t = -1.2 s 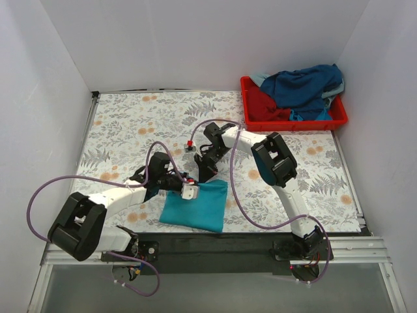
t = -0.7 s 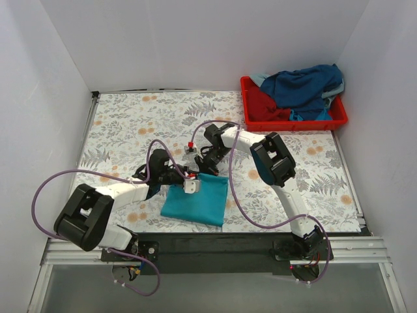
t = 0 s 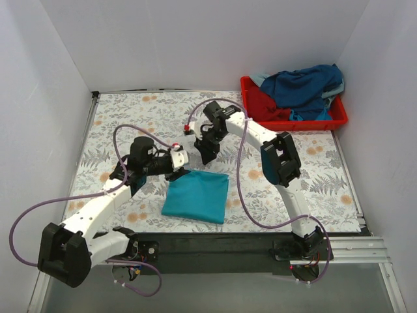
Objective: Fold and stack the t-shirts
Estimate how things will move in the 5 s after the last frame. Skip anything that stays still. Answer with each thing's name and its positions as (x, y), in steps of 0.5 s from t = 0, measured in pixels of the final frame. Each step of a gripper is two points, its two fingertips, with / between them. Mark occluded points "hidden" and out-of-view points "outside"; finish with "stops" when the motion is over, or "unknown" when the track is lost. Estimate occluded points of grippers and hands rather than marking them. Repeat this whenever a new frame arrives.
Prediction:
folded teal t-shirt: (196, 196) (196, 196) (198, 190) (201, 173) (201, 170) (203, 169) (203, 167) (203, 163) (173, 149) (130, 133) (121, 132)
robot's left gripper: (190, 169)/(194, 175) (187, 174)/(190, 172) (186, 173)/(189, 169) (185, 152)/(189, 144) (194, 182)/(199, 169) (184, 181)/(186, 168) (169, 153)/(177, 140) (201, 178)/(219, 171) (172, 157)/(188, 149) (122, 143)/(137, 137) (118, 142)/(132, 135)
robot's right gripper: (204, 163)/(204, 158) (210, 173)/(211, 171) (213, 176)/(215, 175) (212, 156)/(218, 152) (205, 191)/(211, 191) (216, 184)/(222, 187) (205, 155)/(217, 147) (229, 148)/(245, 140) (236, 148)/(253, 141) stops

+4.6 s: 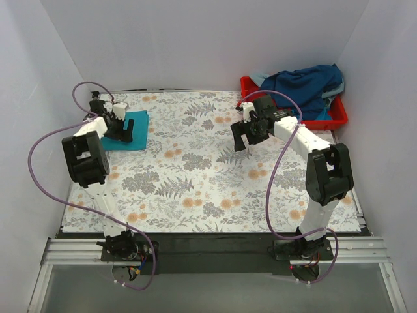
folded teal t-shirt: (124, 131) (121, 132) (120, 132) (120, 132) (117, 123) (117, 110) stops
robot's left gripper: (122, 143)/(136, 137) (117, 143)/(132, 135) (118, 157)/(133, 145) (123, 163)/(137, 151) (122, 148)/(135, 135) (123, 134)/(136, 123) (121, 132)/(136, 123) (110, 133)/(125, 124) (107, 128)/(122, 118) (111, 115)/(125, 102) (164, 146)/(180, 136)
robot's right gripper: (236, 148)/(252, 141) (235, 148)/(252, 140) (237, 145)/(253, 136) (238, 145)/(254, 136) (239, 144)/(256, 136) (239, 146)/(255, 137) (239, 146)/(255, 138) (239, 146)/(255, 138) (239, 146)/(255, 138) (259, 131)/(277, 125) (272, 153)/(291, 148)

